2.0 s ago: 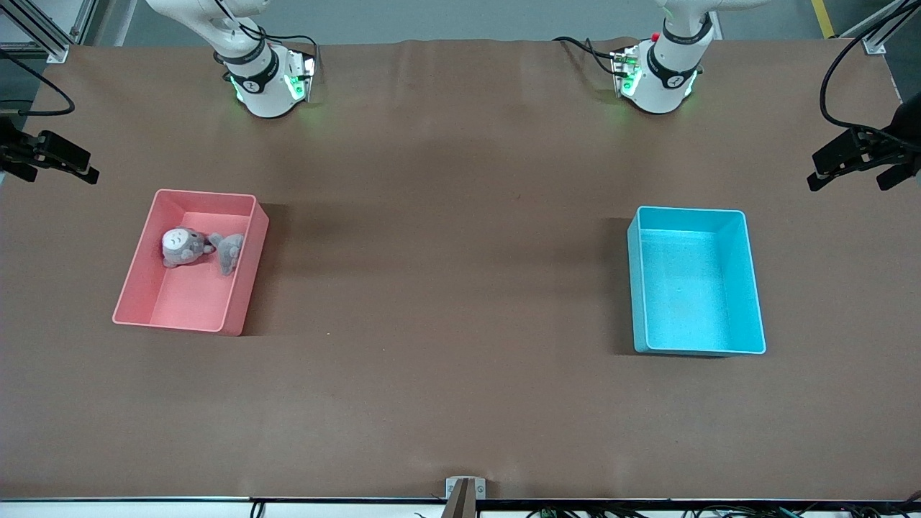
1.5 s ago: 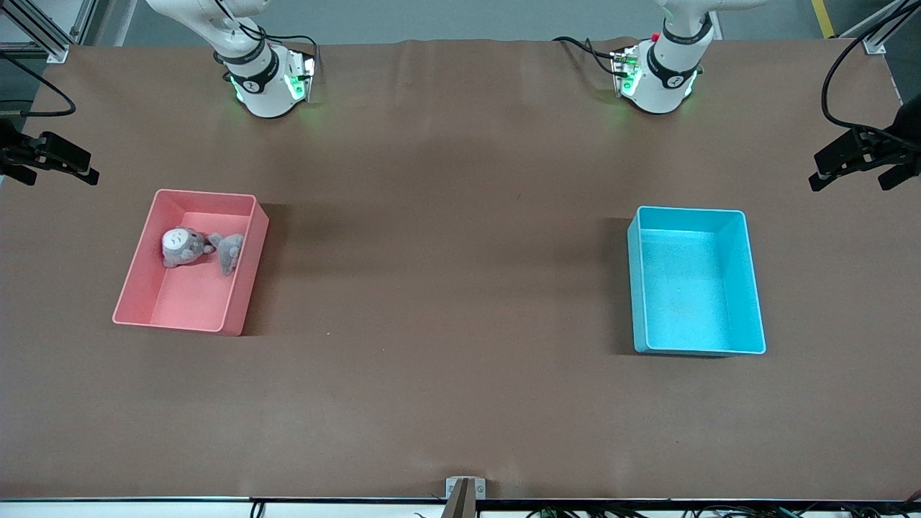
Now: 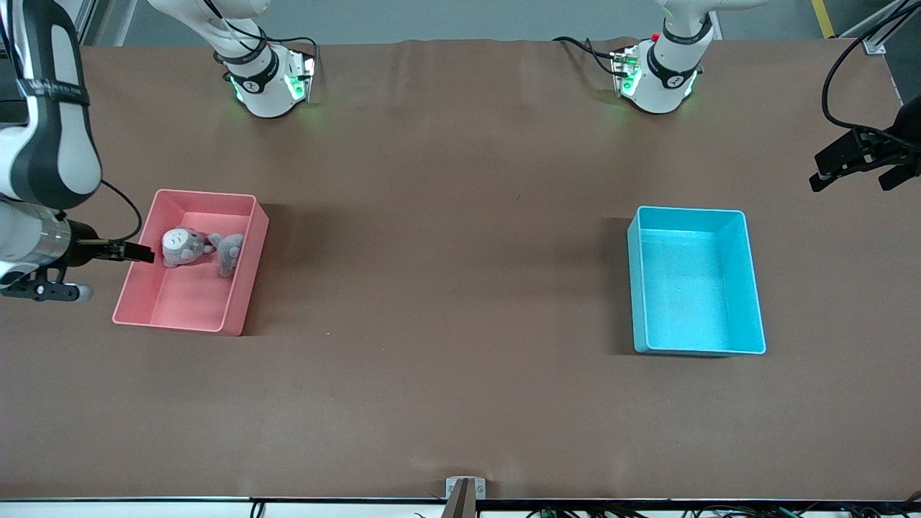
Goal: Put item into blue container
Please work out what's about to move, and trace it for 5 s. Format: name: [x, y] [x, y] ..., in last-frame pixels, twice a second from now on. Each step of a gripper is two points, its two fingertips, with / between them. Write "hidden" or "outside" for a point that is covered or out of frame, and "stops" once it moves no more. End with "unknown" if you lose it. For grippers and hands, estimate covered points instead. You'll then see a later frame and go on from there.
grey and white plush toy: [184, 246] [184, 246] [184, 246] [184, 246] [184, 246] [184, 246] [185, 246] [188, 245] [189, 245] [179, 245] [208, 249]
robot's right gripper: [107, 254]/[150, 257] [143, 246]/[180, 252] [161, 242]/[195, 255] [148, 240]/[183, 255] [145, 240]/[180, 256] [163, 240]/[195, 257] [167, 239]/[198, 256] [174, 236]/[200, 250] [182, 239]/[193, 246] [164, 243]/[172, 247] [198, 246]/[207, 252]

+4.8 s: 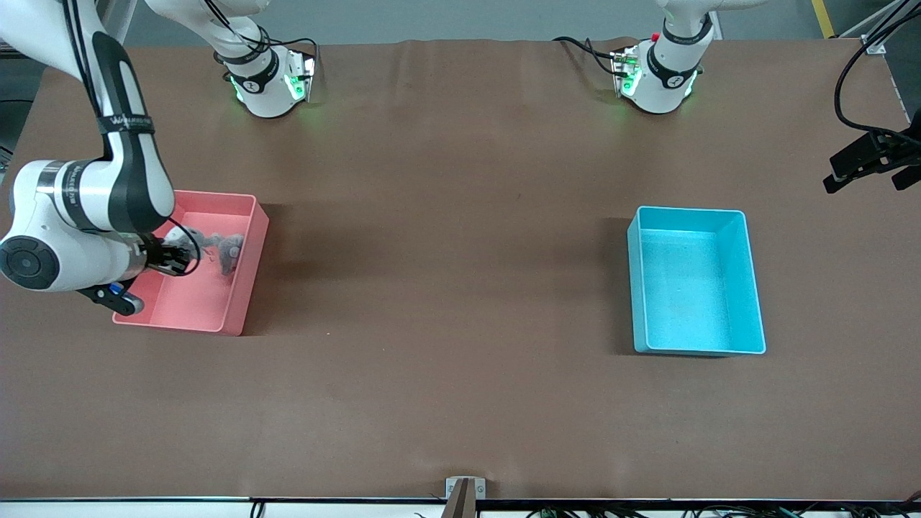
grey and white plush toy: [181, 246] [267, 256] [354, 265] [439, 275] [475, 274] stops
robot's left gripper: [829, 188]/[892, 185] [829, 188]/[892, 185] [829, 188]/[892, 185] [831, 190]/[894, 186] [853, 208]/[910, 199] [786, 201]/[841, 197] [616, 228]/[664, 218] [504, 264]/[542, 246] [465, 273]/[499, 255] [461, 280]/[494, 265] [460, 286]/[494, 271]
robot's right gripper: [174, 245]/[183, 250] [268, 246]/[275, 253] [369, 258]/[375, 265] [434, 268]/[438, 275] [475, 262]/[481, 273] [430, 264]/[453, 295] [327, 263]/[358, 292] [229, 252]/[264, 272] [177, 245]/[208, 259] [195, 239]/[223, 254] [208, 241]/[235, 257]

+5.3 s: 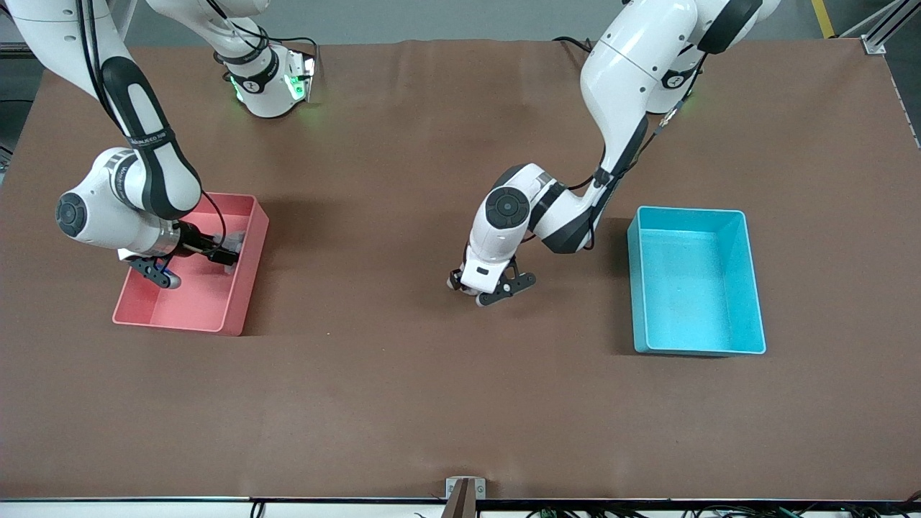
grey and white plush toy: [476, 276] [478, 275] [530, 268] [617, 262] [702, 260] [692, 259] stops
grey plush toy: [229, 249] [230, 238] [231, 231] [230, 226] [227, 220] [227, 220] [211, 226] [201, 227] [232, 228] [298, 236] [366, 252]
robot's left gripper: [463, 287]/[490, 274] [471, 285]/[480, 281] [519, 280]/[525, 277] [642, 265]/[649, 262] [709, 268]/[715, 265] [699, 266]/[705, 264] [695, 260]/[701, 257] [692, 275]/[719, 263] [680, 272]/[721, 259] [617, 262]/[658, 248] [569, 279]/[605, 259]
robot's right gripper: [212, 240]/[238, 257] [219, 238]/[245, 254] [225, 227]/[251, 243] [221, 232]/[244, 243] [218, 236]/[222, 237] [218, 238]/[220, 239] [202, 245]/[205, 246] [182, 248]/[185, 249] [211, 249]/[214, 251] [287, 251]/[290, 253] [361, 265]/[363, 268]

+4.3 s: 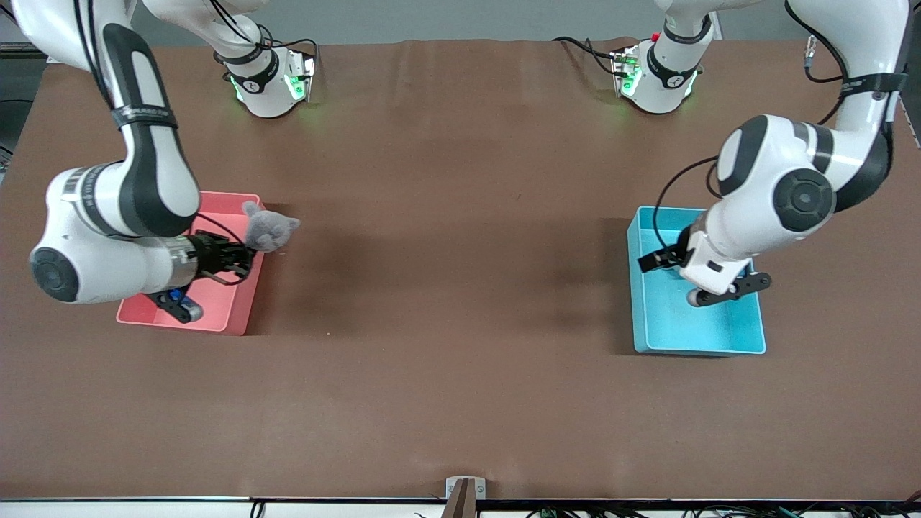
grey plush toy: [268, 229] [336, 245] [403, 261] [449, 272] [458, 284] [455, 304] [455, 304] [455, 304] [455, 304] [455, 306] [453, 312]
robot's left gripper: [646, 267]/[688, 255] [586, 264]/[626, 247] [560, 297]/[594, 275] [546, 302]/[578, 280] [548, 304]/[579, 280] [543, 307]/[572, 280] [484, 304]/[518, 283] [438, 292]/[473, 280] [436, 297]/[469, 285] [438, 308]/[471, 295] [443, 308]/[460, 302]
robot's right gripper: [252, 248]/[255, 250] [331, 257]/[333, 260] [390, 276]/[392, 278] [429, 283]/[430, 285] [427, 279]/[438, 297] [384, 278]/[409, 307] [273, 280]/[310, 298] [188, 271]/[234, 281] [127, 258]/[176, 264] [101, 251]/[154, 257] [113, 244]/[166, 250]

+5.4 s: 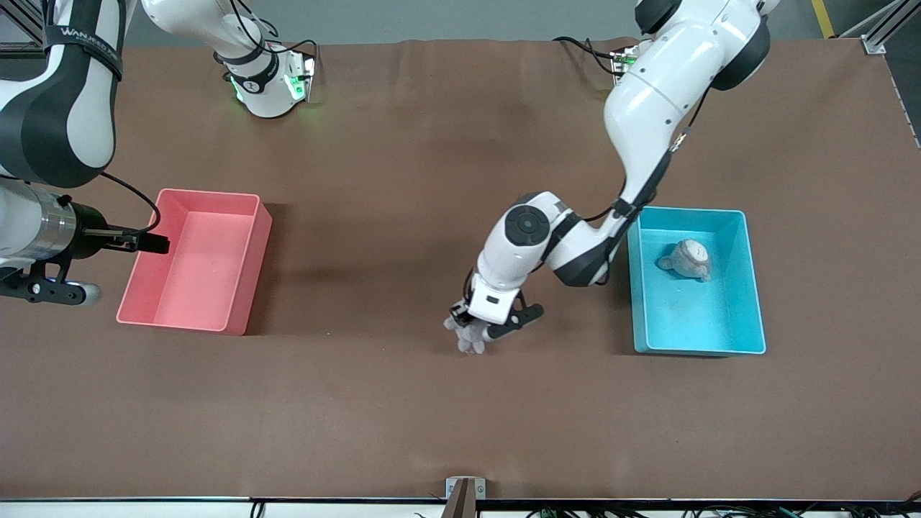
grey plush toy: [471, 328] [549, 331] [638, 312] [698, 304] [707, 309] stops
robot's left gripper: [463, 324]/[475, 319] [540, 328]/[553, 322] [657, 299]/[671, 294] [697, 299]/[711, 296] [702, 308]/[716, 305] [699, 312]/[730, 304] [713, 301]/[754, 290] [747, 269]/[792, 263] [804, 225]/[853, 218] [836, 194]/[893, 188] [849, 187]/[910, 182]
robot's right gripper: [114, 239]/[166, 246] [103, 237]/[154, 242] [97, 219]/[148, 223] [97, 198]/[149, 201] [80, 175]/[134, 178] [76, 179]/[130, 182] [62, 177]/[118, 178] [55, 166]/[112, 167] [38, 149]/[97, 150] [39, 153]/[98, 155] [36, 162]/[95, 163]

